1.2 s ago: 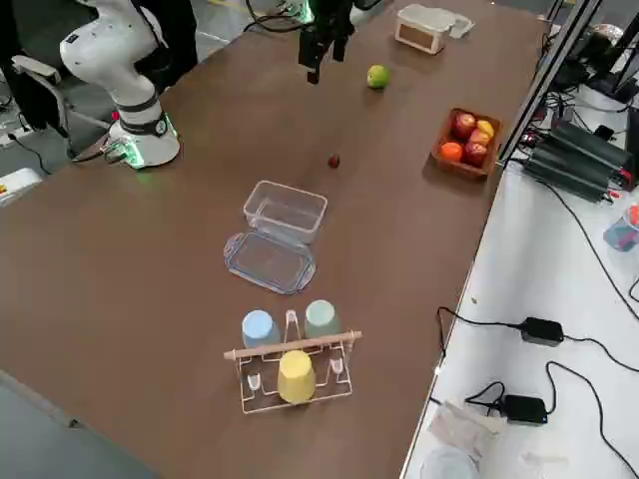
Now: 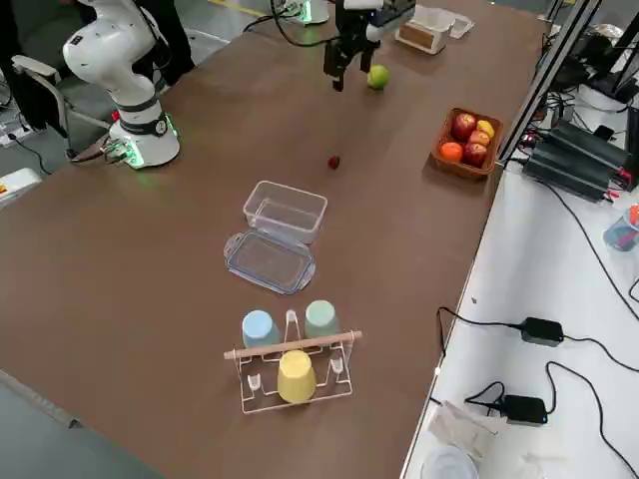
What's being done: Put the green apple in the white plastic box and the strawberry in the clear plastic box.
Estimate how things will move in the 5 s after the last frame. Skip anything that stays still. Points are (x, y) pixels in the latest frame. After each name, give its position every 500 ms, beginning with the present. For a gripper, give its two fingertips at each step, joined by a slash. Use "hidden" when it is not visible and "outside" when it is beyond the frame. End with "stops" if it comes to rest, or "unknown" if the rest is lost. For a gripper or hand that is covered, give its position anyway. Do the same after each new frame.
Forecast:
green apple: (377, 77) (377, 77) (377, 77) (380, 75) (385, 69) (390, 64) (405, 41) (428, 2) (428, 6) (428, 11) (428, 14)
robot's left gripper: outside (425, 6)/outside (396, 47)/(397, 36) (384, 71)/(382, 58) (383, 79)/(379, 66) (382, 87)/(376, 75) (408, 45)/(400, 33) (439, 4)/outside (435, 14)/(428, 2) (432, 20)/(426, 7) (431, 22)/(425, 8)
robot's right gripper: (339, 90)/(364, 73) (342, 125)/(368, 112) (332, 152)/(354, 141) (322, 155)/(343, 144) (317, 155)/(336, 143) (319, 159)/(337, 147) (322, 165)/(339, 152) (323, 167)/(338, 156) (330, 164)/(336, 160) (330, 165)/(336, 162) (314, 163)/(319, 158)

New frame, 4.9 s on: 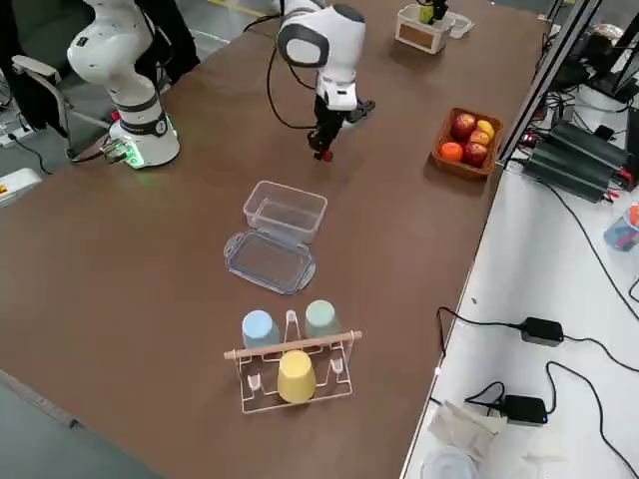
red strawberry: (326, 156) (314, 178) (302, 200) (297, 209) (302, 217) (310, 226) stops
robot's left gripper: (431, 22)/(424, 9) (436, 9)/outside outside outside outside stops
robot's right gripper: (319, 160)/(324, 155) (297, 185)/(302, 179) (294, 205)/(298, 199) (289, 216)/(294, 210) (288, 217)/(294, 208) (284, 213)/(292, 202) (310, 166)/(327, 147) (332, 123)/(352, 108) (327, 89)/(348, 73) (326, 90)/(338, 69) (325, 84)/(338, 62)

